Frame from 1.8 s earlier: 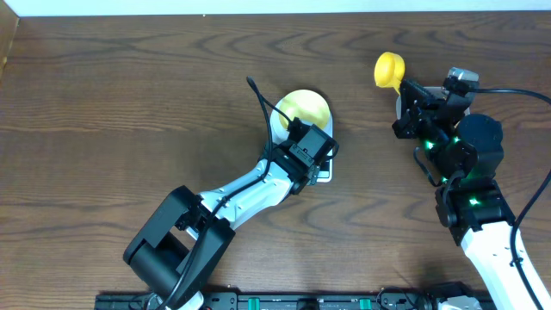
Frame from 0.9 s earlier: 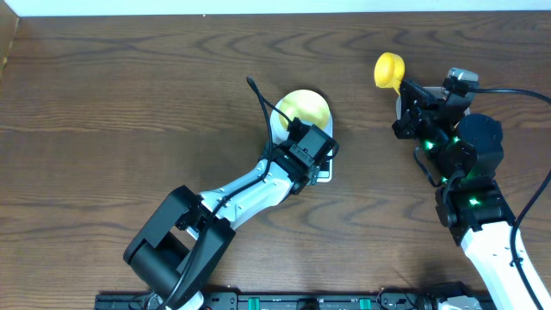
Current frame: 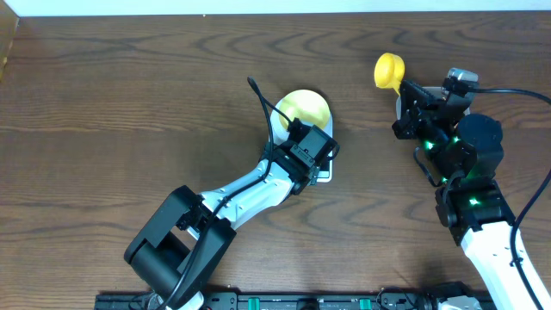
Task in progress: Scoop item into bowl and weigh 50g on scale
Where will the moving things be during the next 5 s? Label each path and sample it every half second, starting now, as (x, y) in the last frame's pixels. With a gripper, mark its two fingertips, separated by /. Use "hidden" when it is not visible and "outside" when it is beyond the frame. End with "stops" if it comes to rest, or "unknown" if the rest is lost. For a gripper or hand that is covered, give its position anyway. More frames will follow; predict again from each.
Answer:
yellow scoop: (391, 75) (391, 75) (392, 74) (397, 78) (412, 78) (423, 78) (428, 79) stops
robot's left gripper: (272, 155)/(305, 164) (268, 155)/(301, 165) (266, 148)/(302, 159) (268, 155)/(301, 180) (245, 133)/(280, 154) (249, 130)/(283, 150) (249, 130)/(283, 150) (250, 128)/(283, 149) (257, 128)/(287, 153) (253, 121)/(282, 145) (256, 122)/(284, 147)
robot's right gripper: (404, 85)/(404, 85) (404, 84)/(404, 84) (404, 83)/(404, 83) (407, 87)/(407, 87) (423, 86)/(423, 86) (431, 86)/(431, 86) stops

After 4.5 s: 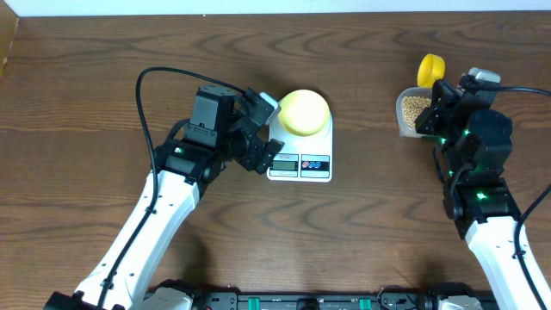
yellow scoop: (431, 76) (429, 79) (429, 79) (429, 80) (427, 80) (422, 87) (422, 95) (427, 98) stops
robot's right gripper: (437, 84)/(437, 84) (435, 85)/(435, 85) (434, 87)/(434, 87) (434, 87)/(434, 87) (434, 87)/(434, 87) (428, 91)/(428, 91) (425, 104)/(425, 104) (432, 101)/(432, 101) (433, 104)/(433, 104) stops

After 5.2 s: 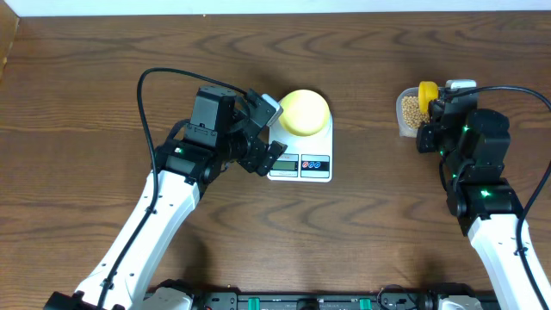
robot's left gripper: (256, 123)/(284, 148) (256, 123)/(284, 148) (269, 139)/(294, 162) (268, 136)/(298, 153) (274, 147)/(304, 163) stops

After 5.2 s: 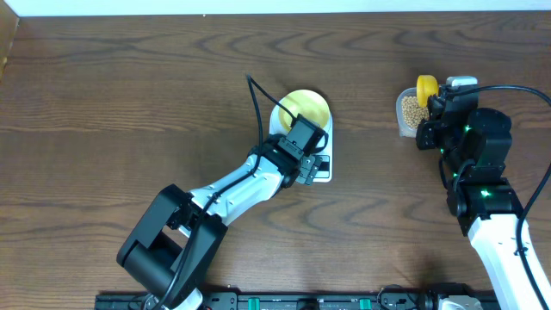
robot's left gripper: (277, 149)/(308, 163) (275, 148)/(306, 161) (275, 148)/(306, 162) (273, 151)/(305, 164) (274, 150)/(305, 164) (272, 141)/(306, 154) (275, 156)/(307, 175) (286, 161)/(313, 185) (279, 154)/(307, 177) (279, 154)/(307, 177) (285, 145)/(312, 170)

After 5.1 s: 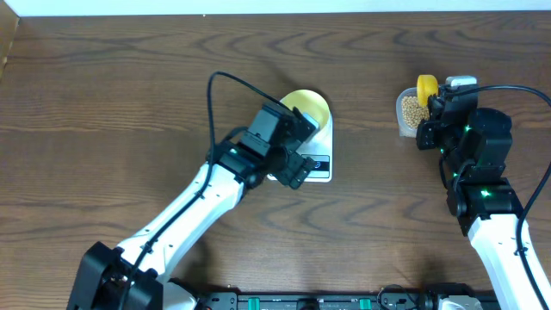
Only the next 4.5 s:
yellow scoop: (428, 95) (428, 94) (429, 90) (430, 88) (435, 78) (444, 92) (450, 102) (453, 105) stops
robot's left gripper: (284, 141)/(311, 166) (277, 135)/(301, 161) (263, 131)/(288, 160) (264, 133)/(287, 164) stops
robot's right gripper: (430, 99)/(430, 99) (430, 99)/(430, 99) (432, 95)/(432, 95) (432, 94)/(432, 94) (435, 85)/(435, 85) (447, 94)/(447, 94) (439, 112)/(439, 112) (446, 109)/(446, 109) (454, 115)/(454, 115) (451, 116)/(451, 116)

